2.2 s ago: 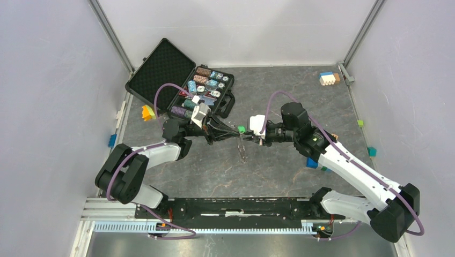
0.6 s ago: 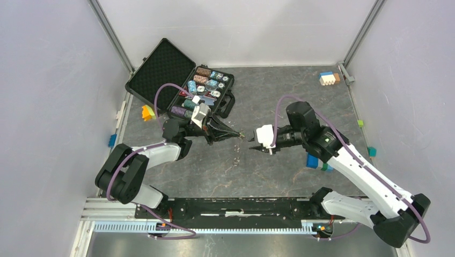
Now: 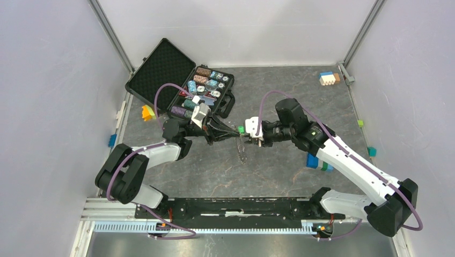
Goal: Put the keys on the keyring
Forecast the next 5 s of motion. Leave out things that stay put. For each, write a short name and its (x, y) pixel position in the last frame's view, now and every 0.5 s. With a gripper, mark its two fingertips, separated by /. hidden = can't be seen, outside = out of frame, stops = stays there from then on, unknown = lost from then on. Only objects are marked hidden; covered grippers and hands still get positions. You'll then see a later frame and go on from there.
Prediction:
robot's right gripper: (244, 142)/(244, 137) (242, 140)/(242, 134) (241, 141)/(241, 138) (240, 140)/(240, 137) (240, 137)/(240, 136) (240, 136)/(240, 136) (242, 135)/(242, 135) (244, 134)/(244, 134) (245, 131)/(245, 131) (242, 132)/(242, 132) (249, 126)/(249, 126)

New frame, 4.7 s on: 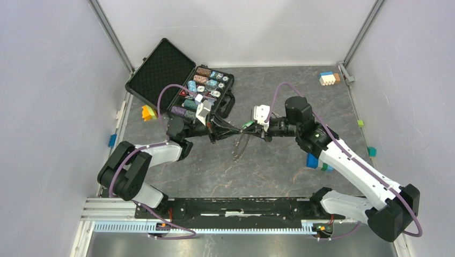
key with green tag: (247, 126) (244, 121) (243, 122) (242, 125) (240, 126) (239, 126) (238, 126) (238, 127) stops
robot's left gripper: (241, 131)/(241, 131) (240, 130)/(240, 131) (240, 134)/(239, 137) (240, 129)/(236, 143) (241, 129)/(239, 135) (241, 134)/(241, 136) (242, 133)/(241, 137) (241, 133)/(241, 135) (241, 133)/(241, 133) (235, 118)/(235, 133) (240, 129)/(239, 135)

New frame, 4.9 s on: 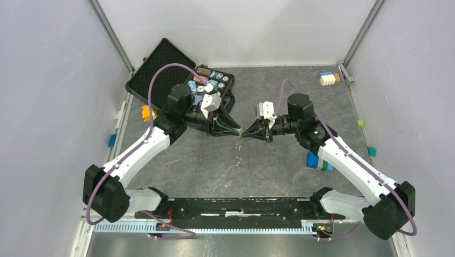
robot's left gripper: (240, 128)/(239, 133) (240, 135)/(240, 138) (240, 136)/(240, 136) (240, 135)/(240, 135) (242, 137)/(242, 137) (241, 138)/(241, 138) (241, 135)/(241, 144) (239, 133)/(238, 141) (240, 134)/(240, 136) (240, 132)/(239, 139) (241, 130)/(241, 134)

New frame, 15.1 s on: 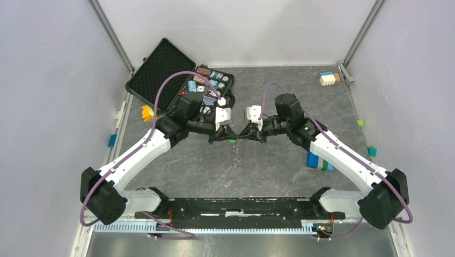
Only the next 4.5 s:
large metal keyring: (236, 148) (237, 145) (238, 143) (238, 143) (239, 142) (243, 143) (247, 139) (244, 140) stops
key with green tag: (232, 141) (233, 140) (232, 140) (232, 139) (234, 138) (237, 138) (239, 137) (238, 137) stops
robot's left gripper: (237, 138)/(237, 138) (238, 135)/(238, 138) (237, 135)/(237, 138) (235, 135)/(233, 147) (235, 137)/(234, 138) (238, 138)/(238, 138) (242, 137)/(242, 137) (242, 133)/(242, 134) (239, 129)/(239, 137) (241, 131)/(241, 132)
robot's right gripper: (237, 137)/(237, 137) (238, 134)/(238, 134) (238, 132)/(238, 132) (238, 131)/(238, 131) stops

